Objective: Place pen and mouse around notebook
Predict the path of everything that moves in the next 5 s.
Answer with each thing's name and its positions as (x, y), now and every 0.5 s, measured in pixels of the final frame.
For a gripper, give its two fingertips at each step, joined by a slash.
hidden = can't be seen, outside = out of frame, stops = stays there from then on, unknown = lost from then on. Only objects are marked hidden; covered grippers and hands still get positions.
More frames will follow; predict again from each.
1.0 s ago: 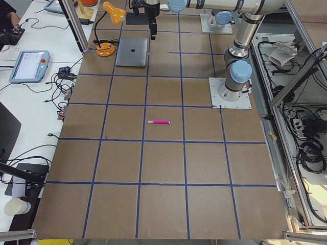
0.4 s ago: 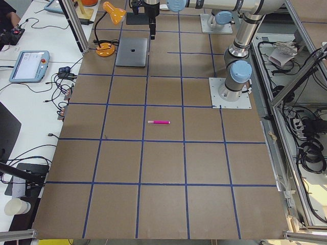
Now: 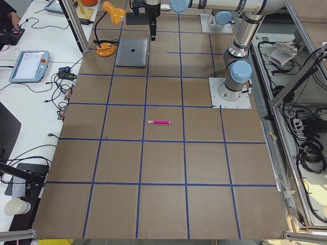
pink pen: (159, 122) (159, 122) (159, 122) (159, 122) (158, 120) (157, 113) (156, 101) (161, 74) (164, 55) (164, 53) (164, 52)
white computer mouse: (165, 7) hidden hidden hidden (165, 7) hidden hidden hidden (135, 13) (136, 15) (137, 16)
right gripper: (153, 41)/(153, 38) (154, 76)/(153, 72) (156, 95)/(155, 90) (157, 114)/(157, 109) (158, 126)/(159, 120) (158, 117)/(157, 112) (159, 102)/(157, 99) (163, 75)/(160, 73) (166, 54)/(162, 53) (166, 52)/(162, 51) (167, 50)/(160, 48)
left gripper: outside outside outside outside (165, 9)/(165, 5) outside outside outside (135, 14)/(134, 10) (134, 15)/(133, 10) outside

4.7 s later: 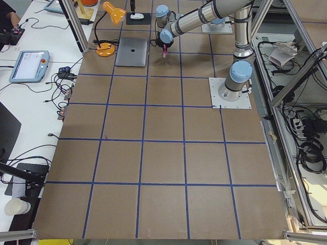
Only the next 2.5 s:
right gripper: (167, 51)/(162, 51) (167, 49)/(159, 47) (166, 46)/(157, 43) (162, 41)/(159, 38) (159, 42)/(158, 39) (157, 43)/(157, 39)

